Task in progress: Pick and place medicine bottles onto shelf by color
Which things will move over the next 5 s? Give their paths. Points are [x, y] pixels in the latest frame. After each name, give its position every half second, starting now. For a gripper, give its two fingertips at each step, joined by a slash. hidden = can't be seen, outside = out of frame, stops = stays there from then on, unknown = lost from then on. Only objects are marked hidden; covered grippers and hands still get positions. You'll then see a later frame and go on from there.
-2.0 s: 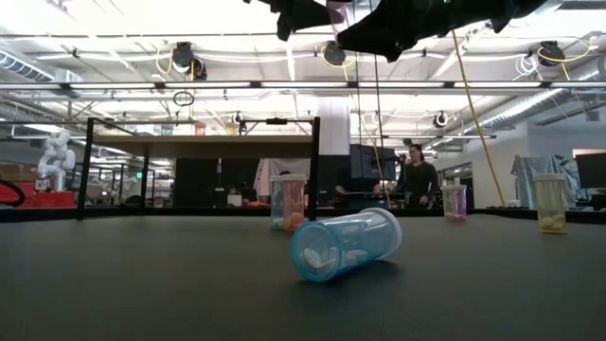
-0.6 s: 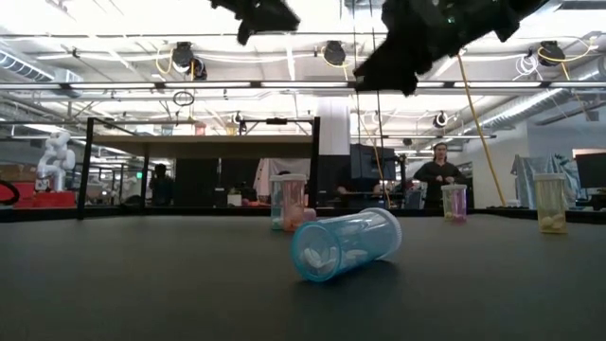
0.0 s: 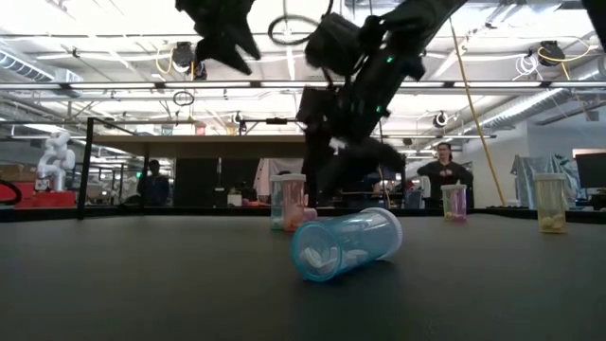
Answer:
pink pill bottle: [306, 216] [308, 216] [312, 214] [307, 136] [304, 67] [304, 5] [304, 5] [304, 1] [305, 0] [293, 21] [272, 57]
left gripper: [250, 74]/[259, 59] [239, 74]/[250, 59] [238, 73]/[250, 59] [246, 54]/[255, 37] outside outside outside outside outside outside [271, 59]/[276, 54]
right gripper: [312, 189]/[324, 194] [310, 207]/[328, 214] [312, 208]/[325, 217] [309, 136]/[315, 142] [305, 65]/[311, 72] [302, 0]/[309, 8] [302, 0]/[309, 8] [303, 0]/[309, 2] [304, 0]/[309, 0] [304, 13]/[311, 18] [305, 36]/[314, 49]

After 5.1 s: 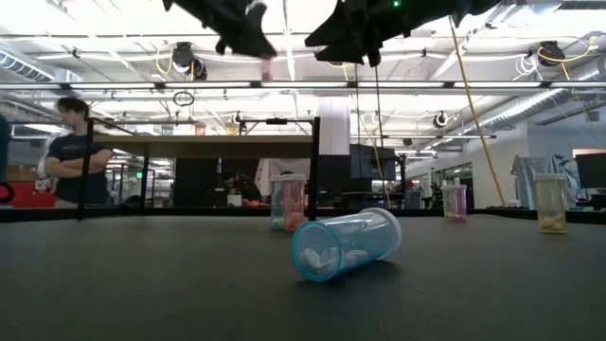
pink pill bottle: [267, 66] [273, 113] [273, 130] [270, 133] stops
left gripper: [271, 59]/[276, 54] [278, 105]/[284, 102] [279, 121]/[286, 119] [276, 125]/[286, 121] [272, 128]/[285, 121] [271, 127]/[286, 121] [269, 115]/[279, 110] [259, 69]/[267, 58] outside outside outside
right gripper: [305, 42]/[315, 57] [308, 51]/[321, 66] [311, 55]/[324, 69] [313, 59]/[327, 71] [314, 63]/[329, 74] [314, 63]/[329, 74] [314, 63]/[329, 74] [327, 50]/[339, 67] [355, 14]/[362, 28] [391, 7]/[390, 34] [431, 42]/[430, 73]

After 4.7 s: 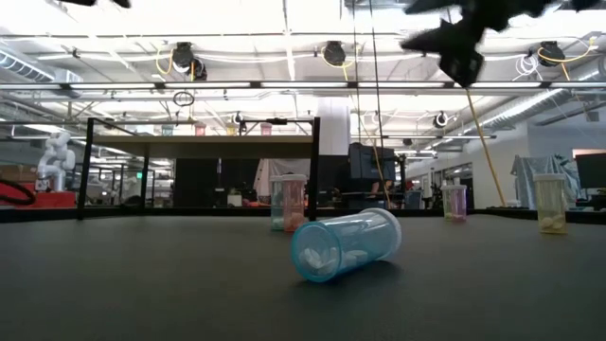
blue pill bottle: [347, 244] [347, 244] [347, 244] [346, 245] [343, 247] [338, 250] [321, 252] [318, 244] [319, 244] [337, 243] [347, 231]
left gripper: outside [205, 59]/[239, 13] [266, 130]/[315, 87] [326, 208]/[395, 172] [324, 226]/[403, 203] [319, 240]/[402, 231] [303, 237]/[361, 242] [306, 134]/[317, 134] [281, 129]/[333, 134] [287, 236]/[341, 222] [290, 246]/[321, 225]
right gripper: [404, 10]/[400, 45] [445, 58]/[445, 87] [478, 104]/[482, 126] [495, 130]/[502, 149] [493, 130]/[502, 148] [492, 129]/[502, 148] [491, 129]/[500, 147] [463, 89]/[468, 116] [471, 93]/[473, 117] [481, 74]/[484, 104] [477, 63]/[479, 94]

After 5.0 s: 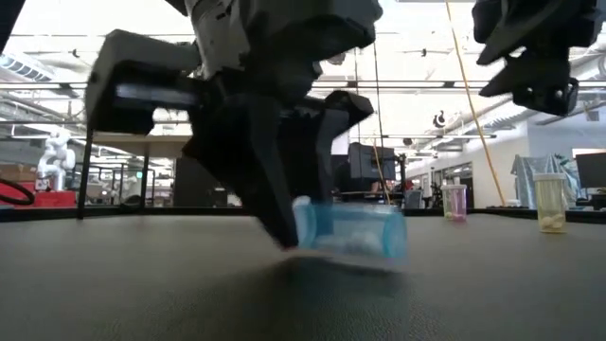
blue pill bottle: [347, 231] [352, 16] [354, 3] [367, 0] [364, 1] [357, 2] [352, 2] hidden hidden hidden [318, 13]
left gripper: [290, 246]/[321, 225] [324, 46]/[341, 28] [331, 24]/[333, 4] [346, 16]/[349, 0] [340, 19]/[341, 1] [327, 20]/[324, 0] outside outside outside outside outside
right gripper: [477, 63]/[479, 94] [428, 0]/[432, 8] [372, 0]/[367, 18] [365, 0]/[359, 23] [359, 3]/[356, 15] [349, 11]/[347, 25] [343, 8]/[343, 21] [343, 3]/[344, 14] [344, 1]/[345, 11] [343, 5]/[345, 16] [340, 18]/[345, 31]

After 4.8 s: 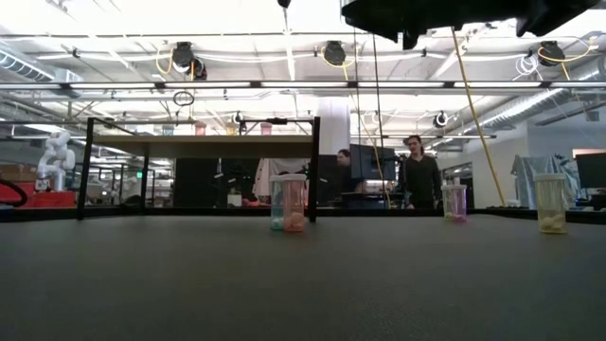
blue pill bottle: [348, 0] [271, 32] [194, 64] [182, 87] [170, 110] [158, 133] stops
left gripper: outside outside [194, 58]/[203, 55] [181, 80]/[192, 78] [168, 101]/[181, 100] [154, 123]/[169, 123] [166, 90]/[182, 84] [177, 58]/[194, 45] [236, 35]/[240, 13] [284, 78]/[284, 61] [313, 148]/[318, 144]
right gripper: [341, 10]/[345, 22] [339, 30]/[347, 45] [338, 49]/[348, 67] [338, 53]/[349, 71] [339, 57]/[350, 75] [339, 61]/[351, 79] [353, 60]/[364, 78] [367, 59]/[376, 77] [391, 44]/[393, 63] [412, 32]/[410, 54] [424, 25]/[422, 50]

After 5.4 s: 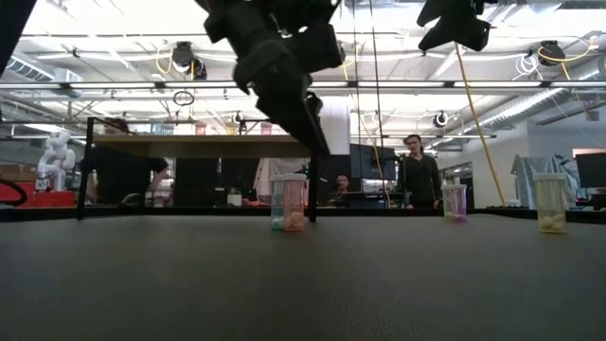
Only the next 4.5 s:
orange-red pill bottle: [294, 203] [294, 203] [294, 203] [294, 203] [300, 149] [266, 79] [230, 93] [196, 128] [193, 132] [191, 133]
left gripper: [321, 155]/[329, 154] [286, 176]/[302, 175] [287, 183]/[304, 180] [290, 185]/[303, 181] [301, 132]/[308, 128] [268, 63]/[274, 61] [230, 81]/[237, 81] [195, 118]/[203, 121] [191, 120]/[200, 124] [189, 118]/[202, 121]
right gripper: [418, 24]/[419, 47] [418, 24]/[419, 47] [418, 23]/[419, 47] [418, 23]/[419, 47] [418, 23]/[419, 47] [416, 28]/[416, 50] [413, 34]/[415, 56] [410, 40]/[415, 62] stops

